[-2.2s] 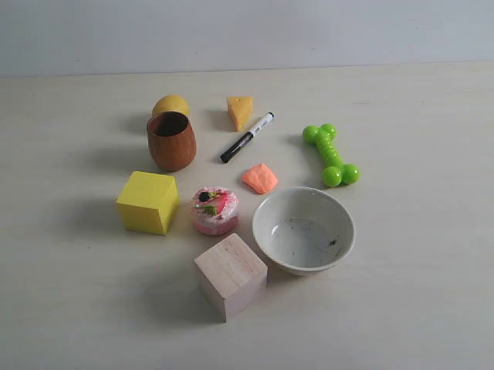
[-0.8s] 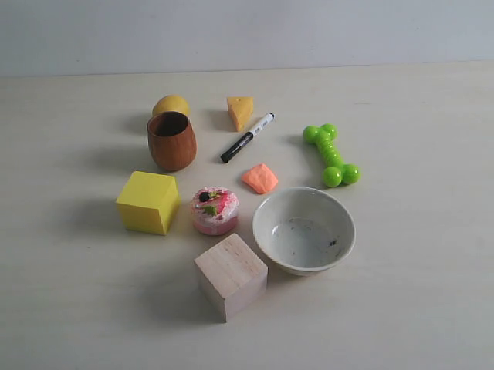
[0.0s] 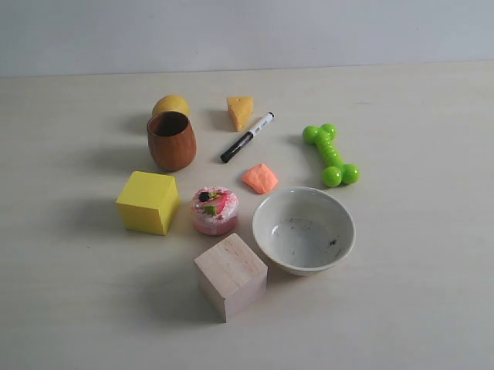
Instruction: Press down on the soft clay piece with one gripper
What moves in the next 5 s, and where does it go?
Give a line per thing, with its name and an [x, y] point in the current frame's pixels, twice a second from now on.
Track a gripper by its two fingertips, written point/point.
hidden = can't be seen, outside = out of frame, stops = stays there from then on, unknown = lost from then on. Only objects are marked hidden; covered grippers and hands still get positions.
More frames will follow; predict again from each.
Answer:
robot's right gripper: outside [357, 13]/[357, 13] [306, 81]/[306, 81] [289, 78]/[289, 78] [280, 107]/[280, 107] [259, 123]/[259, 123] [252, 152]/[253, 152] [260, 167]/[260, 167] [261, 177]/[262, 176] [262, 182]/[263, 182] [262, 184]/[263, 184]

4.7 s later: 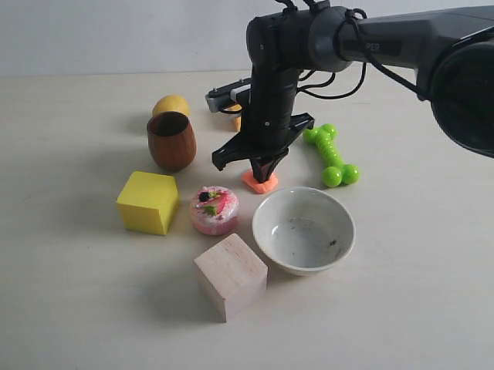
robot's right gripper: [262, 182]/[263, 182] [263, 187]/[263, 187] [262, 187]/[262, 187] [261, 183]/[261, 183] [258, 179]/[262, 177] [251, 181]/[267, 174] [249, 172]/[263, 166] [255, 161]/[255, 161] [262, 94]/[263, 94] [298, 12]/[298, 12] outside

